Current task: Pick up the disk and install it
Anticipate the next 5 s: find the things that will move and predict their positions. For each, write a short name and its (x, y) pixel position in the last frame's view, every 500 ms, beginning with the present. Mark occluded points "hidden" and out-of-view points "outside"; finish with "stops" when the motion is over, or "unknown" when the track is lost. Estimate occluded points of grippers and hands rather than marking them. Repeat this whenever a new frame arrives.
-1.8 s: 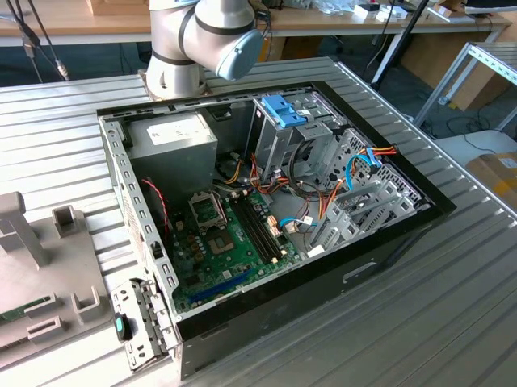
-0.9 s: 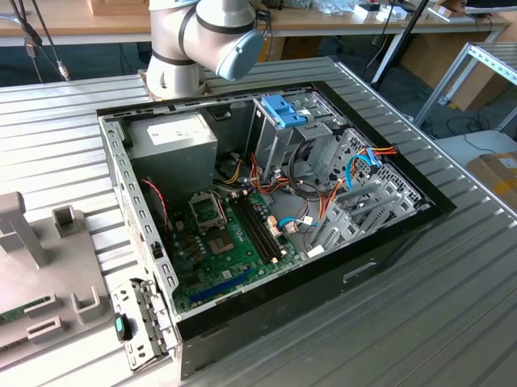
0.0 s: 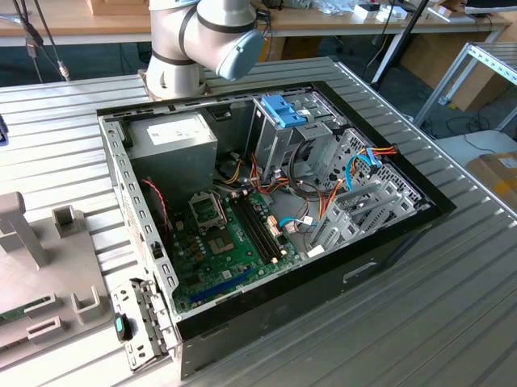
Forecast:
hard disk in blue caddy: (2, 131) (4, 124) (6, 116) (7, 109) (9, 101) (11, 93) (12, 88) (14, 84) (15, 81) stops

